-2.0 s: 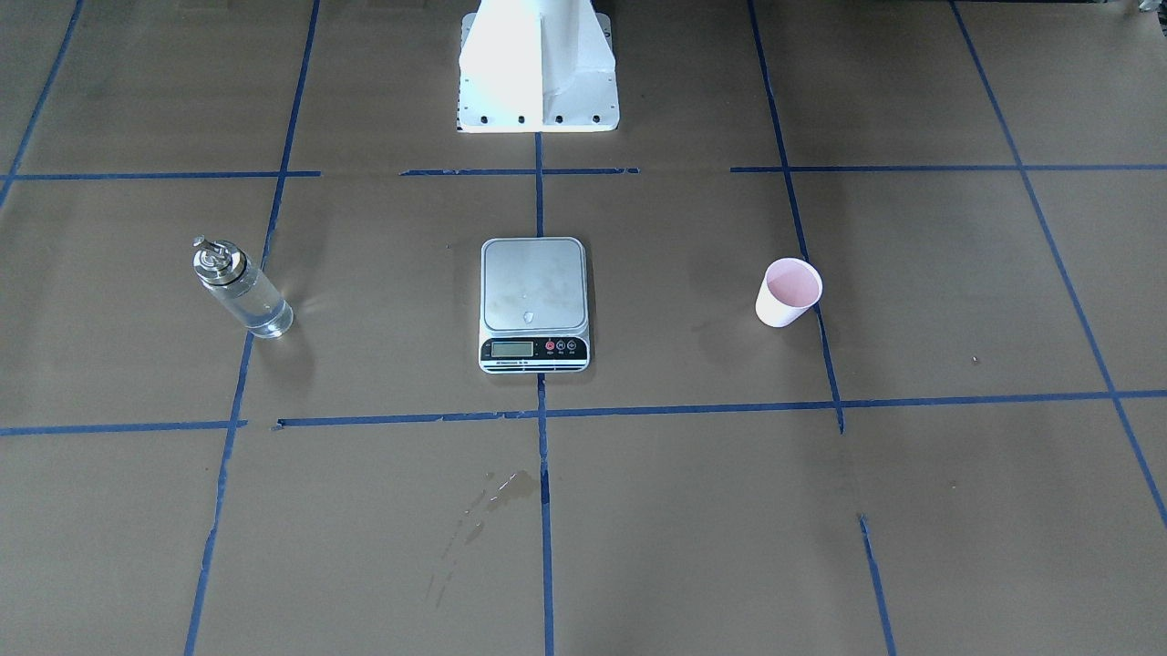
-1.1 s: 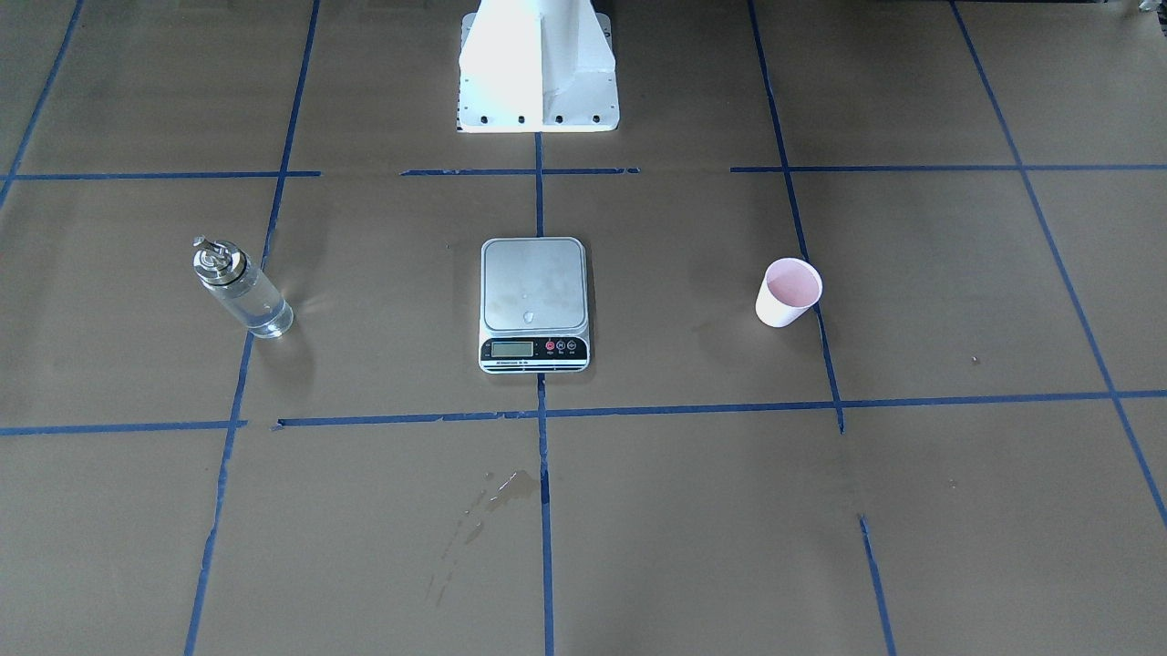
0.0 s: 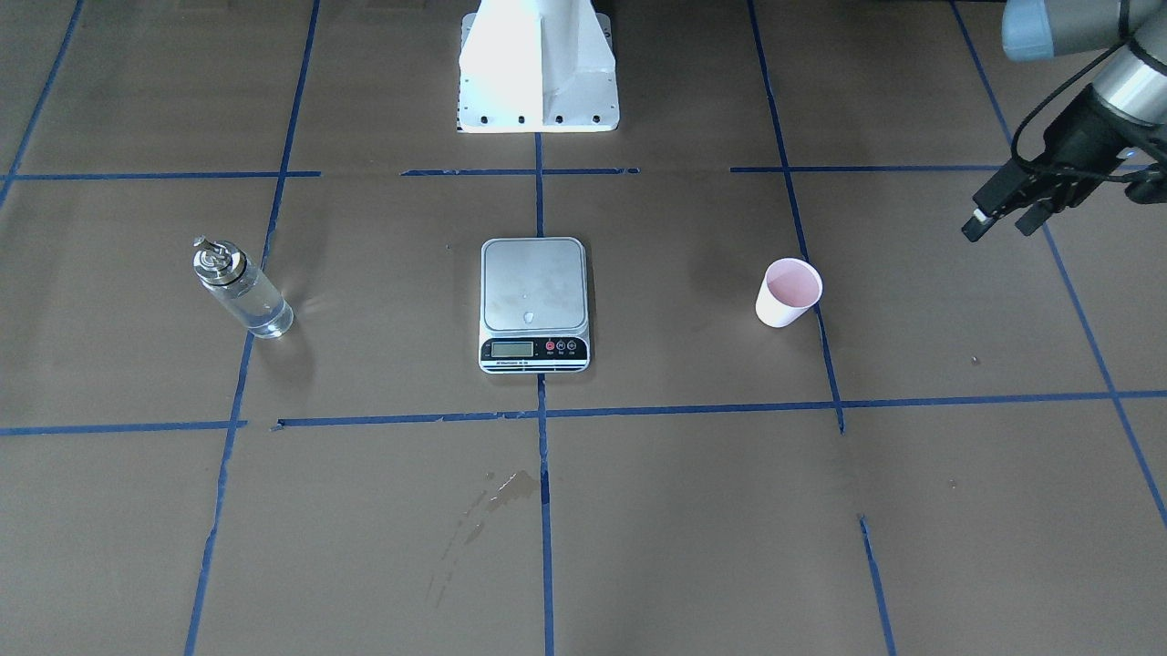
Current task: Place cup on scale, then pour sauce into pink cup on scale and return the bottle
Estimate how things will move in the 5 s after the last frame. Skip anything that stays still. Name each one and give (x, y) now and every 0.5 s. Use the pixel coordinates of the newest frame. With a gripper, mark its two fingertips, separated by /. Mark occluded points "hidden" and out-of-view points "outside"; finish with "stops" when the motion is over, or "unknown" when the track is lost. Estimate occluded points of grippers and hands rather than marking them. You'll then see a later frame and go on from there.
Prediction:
pink cup: (788, 293) (788, 293) (788, 293) (788, 293) (788, 293) (788, 293) (788, 293) (777, 293) (722, 291) (666, 288) (622, 284)
robot's left gripper: (1019, 232)/(967, 237) (909, 238)/(860, 249) (868, 261)/(818, 276) (854, 268)/(803, 284) (846, 273)/(795, 288) (836, 270)/(787, 285) (825, 275)/(787, 287) (815, 285)/(792, 292) (801, 274)/(800, 274) (719, 271)/(717, 272) (586, 278)/(585, 279)

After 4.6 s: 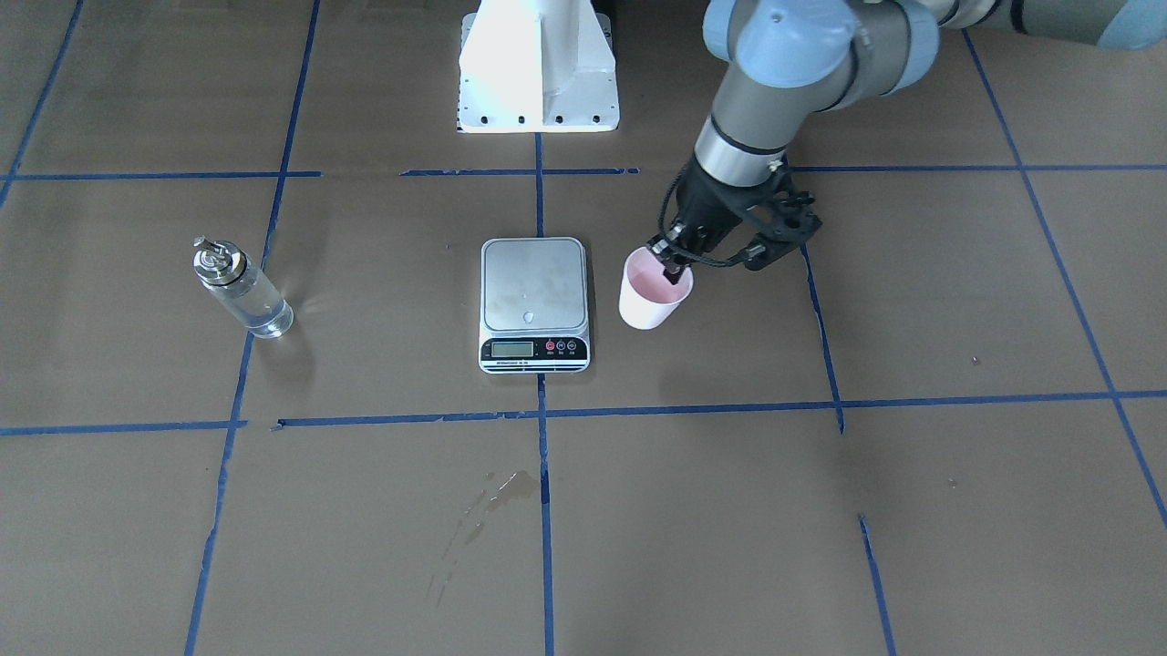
pink cup: (653, 288) (612, 282) (571, 277) (531, 272) stops
robot's left gripper: (679, 276)/(677, 277) (573, 272)/(572, 273) (556, 258)/(554, 259) (560, 254)/(552, 259) (575, 211)/(522, 233) (600, 198)/(538, 216) (696, 222)/(629, 236) (856, 255)/(780, 262) (1080, 271)/(987, 271) outside/(1081, 273) outside/(1130, 286)
robot's right gripper: outside outside outside (53, 136)/outside (148, 122)/(72, 121) (242, 146)/(170, 142) (255, 192)/(190, 193) (255, 214)/(189, 216) (286, 238)/(220, 240) (288, 258)/(221, 259) (301, 274)/(235, 274)

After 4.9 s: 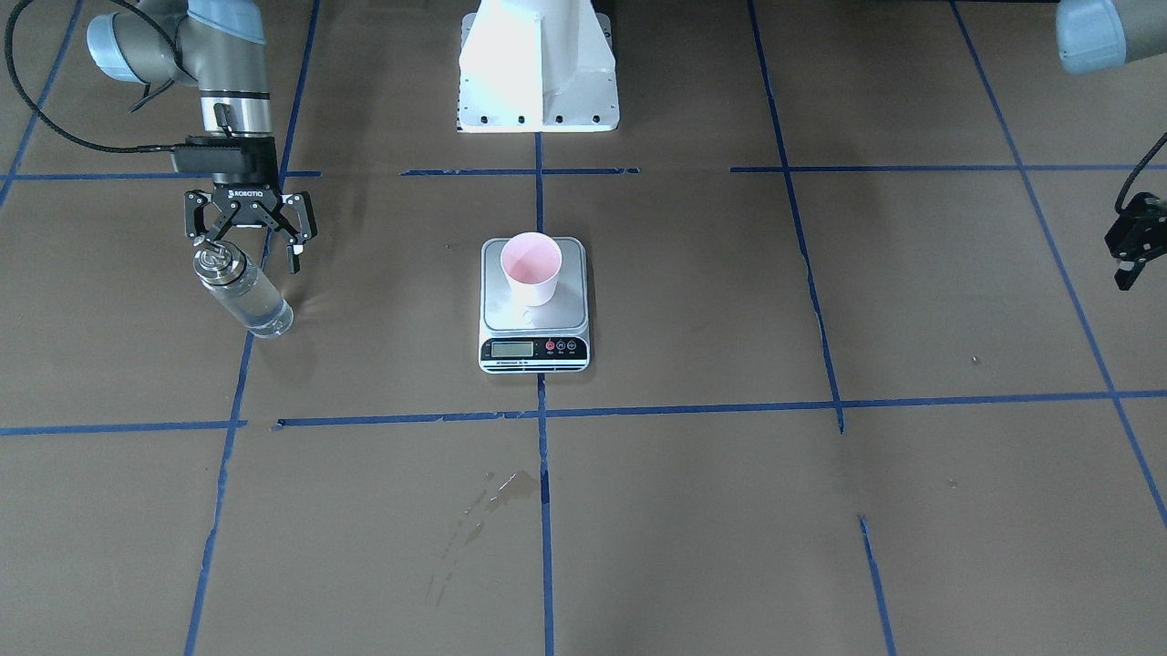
clear bottle with metal spout: (244, 292) (244, 292) (244, 292) (245, 293) (246, 296) (251, 297) (263, 293) (275, 289) (306, 275) (347, 256) (371, 247)
robot's left gripper: outside/(1126, 285) outside/(1134, 286) outside/(1136, 287) outside/(1137, 287) outside/(1138, 286) outside/(1134, 283) outside/(1151, 275) outside outside outside outside
robot's right gripper: (299, 271)/(233, 271) (296, 282)/(229, 281) (285, 295)/(217, 292) (287, 299)/(219, 296) (295, 313)/(227, 310) (286, 325)/(236, 326) (286, 312)/(232, 317) (319, 315)/(261, 318) (361, 292)/(310, 294) (383, 276)/(341, 270) (385, 275)/(349, 266)

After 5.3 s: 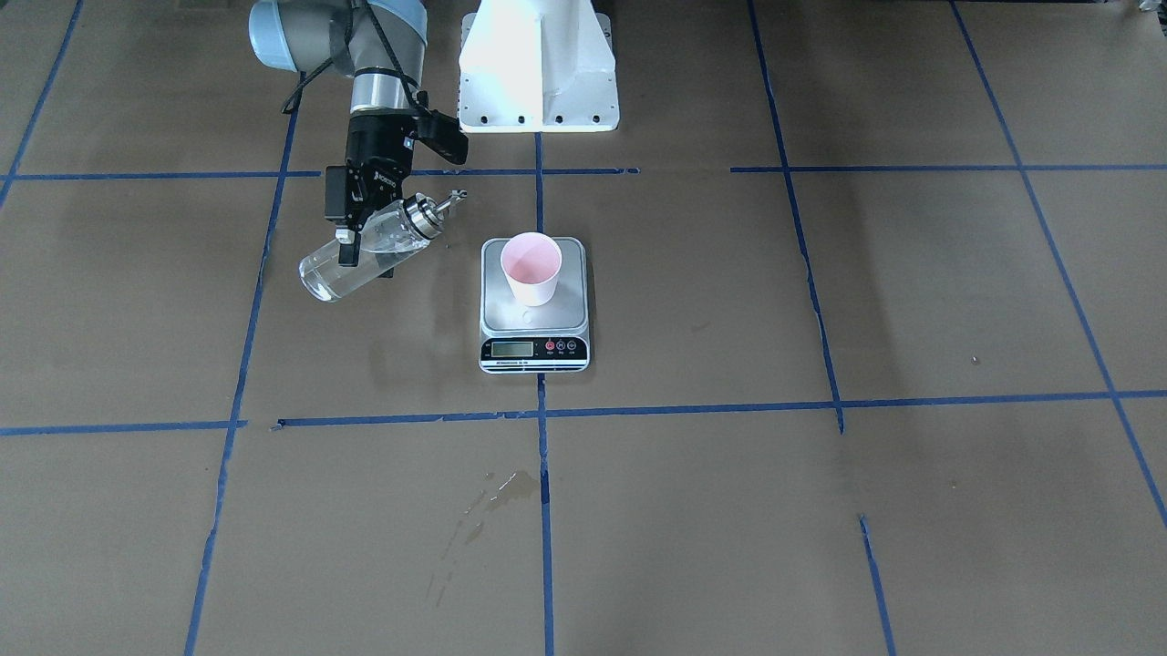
clear bottle with metal spout: (374, 248) (391, 257) (407, 266) (407, 267) (403, 266) (403, 265) (403, 264) (403, 262) (400, 250) (379, 239) (344, 224)
robot's right gripper: (387, 276)/(355, 266) (412, 288)/(387, 279) (410, 294)/(395, 282) (403, 294)/(400, 278) (390, 294)/(401, 276) (388, 290)/(406, 273) (393, 293)/(398, 274) (401, 295)/(390, 278) (406, 277)/(382, 261) (418, 258)/(377, 245) (389, 242)/(335, 233)

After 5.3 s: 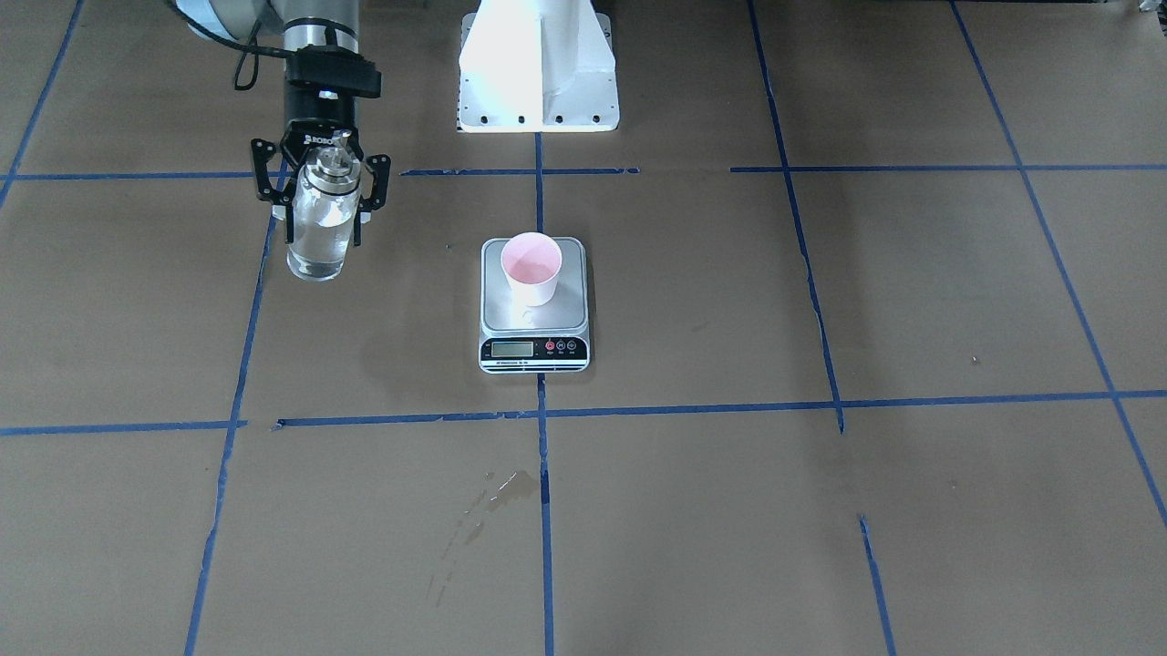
clear bottle with metal spout: (323, 215) (285, 246) (247, 277) (210, 308) (214, 308) (219, 308) (224, 308) (229, 308) stops
robot's right gripper: (358, 246)/(301, 243) (327, 260)/(273, 262) (289, 289)/(238, 290) (249, 332)/(201, 327) (249, 334)/(201, 329) (255, 333)/(208, 328) (258, 333)/(211, 328) (269, 327)/(205, 321) (281, 312)/(215, 306) (285, 261)/(218, 250) (300, 176)/(229, 162)

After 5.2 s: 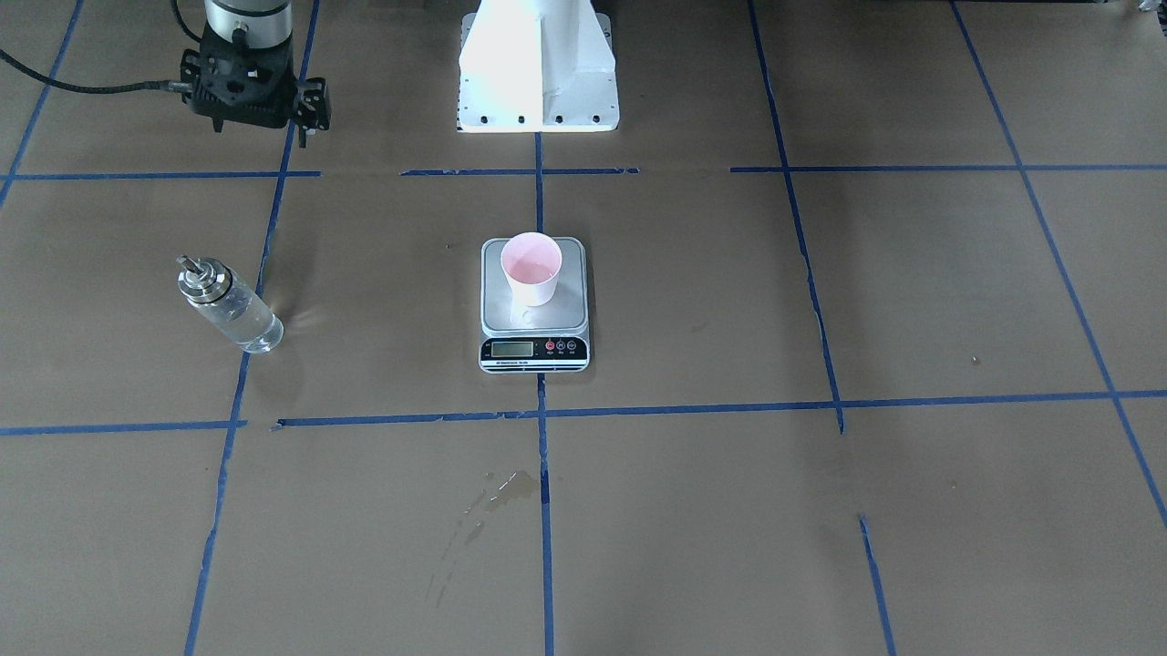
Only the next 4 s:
robot's right gripper: (306, 143)/(231, 130) (272, 106)/(186, 107) (108, 165)/(6, 179) outside outside outside outside outside outside

